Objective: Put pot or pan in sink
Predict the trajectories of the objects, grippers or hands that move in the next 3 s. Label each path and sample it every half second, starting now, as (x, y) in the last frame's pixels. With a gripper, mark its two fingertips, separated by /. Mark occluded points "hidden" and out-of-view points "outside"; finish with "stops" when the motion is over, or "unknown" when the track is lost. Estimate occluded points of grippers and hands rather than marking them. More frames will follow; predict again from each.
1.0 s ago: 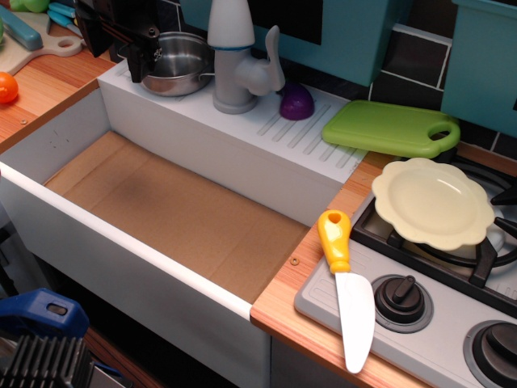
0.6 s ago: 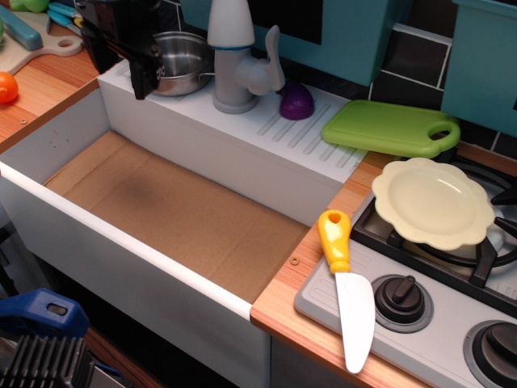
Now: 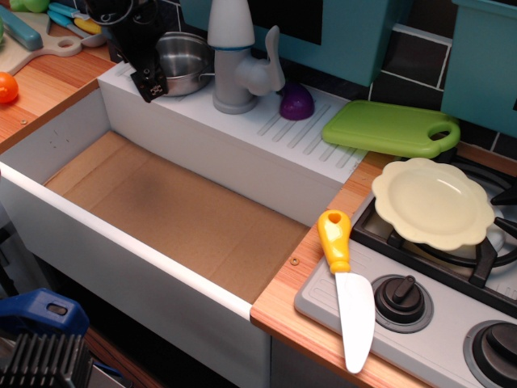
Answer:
small steel pot: (172, 64) (172, 64) (172, 64) (167, 62) (151, 65) (123, 101) (106, 143)
black robot gripper: (128, 67)/(149, 102) (153, 56)/(163, 88) (164, 66)/(171, 99) (168, 81)/(174, 100) (169, 88)/(174, 99) (154, 117)/(159, 127) (149, 159)/(155, 167)

